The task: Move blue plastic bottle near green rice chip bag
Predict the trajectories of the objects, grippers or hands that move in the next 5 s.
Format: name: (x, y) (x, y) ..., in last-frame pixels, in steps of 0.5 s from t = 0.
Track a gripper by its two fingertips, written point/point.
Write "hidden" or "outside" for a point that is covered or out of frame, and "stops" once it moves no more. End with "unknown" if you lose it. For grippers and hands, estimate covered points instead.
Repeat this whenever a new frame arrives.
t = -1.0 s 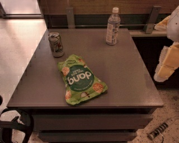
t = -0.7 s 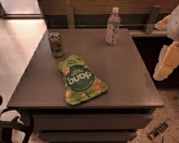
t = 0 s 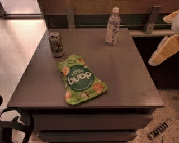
robot gripper: (152, 63)/(164, 19) (140, 53)/(161, 17) (127, 38)/(154, 9) (122, 32)/(149, 6) (119, 31)/(145, 8) (116, 30)/(139, 12) (112, 30)/(132, 15) (109, 28)/(125, 18) (108, 26)/(116, 20) (107, 25)/(115, 20) (107, 25)/(114, 20)

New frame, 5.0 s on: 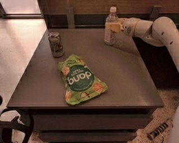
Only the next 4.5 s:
clear blue plastic bottle: (111, 27) (113, 26) (121, 24) (128, 24) (128, 32) (127, 43) (127, 53) (128, 60) stops
robot gripper: (107, 25)/(114, 20) (109, 24)/(116, 19) (116, 22)/(124, 16) (123, 21)/(131, 15) (122, 30)/(131, 22) (121, 42)/(130, 33) (122, 52)/(130, 43) (122, 59)/(131, 51) stops

